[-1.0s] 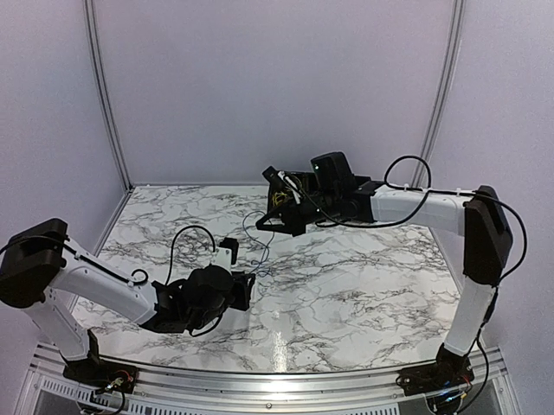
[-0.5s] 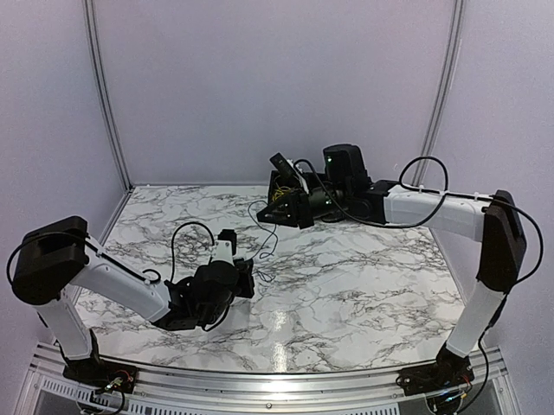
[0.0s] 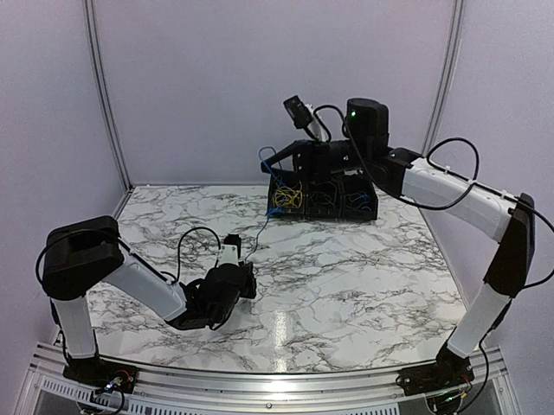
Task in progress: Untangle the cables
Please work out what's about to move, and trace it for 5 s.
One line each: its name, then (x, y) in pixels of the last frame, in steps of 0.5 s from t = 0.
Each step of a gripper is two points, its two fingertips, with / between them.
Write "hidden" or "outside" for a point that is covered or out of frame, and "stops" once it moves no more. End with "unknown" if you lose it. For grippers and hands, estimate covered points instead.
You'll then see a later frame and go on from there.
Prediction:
thin blue cable: (273, 195) (304, 158) (327, 153) (344, 157) (355, 165) (361, 180) (362, 189) (360, 193) (357, 197) stops
robot's left gripper: (243, 264)/(251, 264) (232, 277)/(242, 278) (229, 280)/(243, 282) (237, 288)/(251, 291) (239, 290)/(253, 292) (236, 292)/(250, 294) (239, 293)/(253, 295) (240, 294)/(253, 296) (240, 295)/(253, 297) (240, 295)/(254, 297) (224, 271)/(243, 273)
robot's right gripper: (264, 167)/(264, 167) (309, 113)/(309, 113) (348, 104)/(348, 104) (356, 118)/(356, 118) (367, 138)/(367, 138) (377, 154)/(377, 154) (379, 160)/(379, 160) (362, 176)/(362, 176) (359, 185)/(362, 185) (361, 183)/(374, 180) (374, 185)/(391, 180)

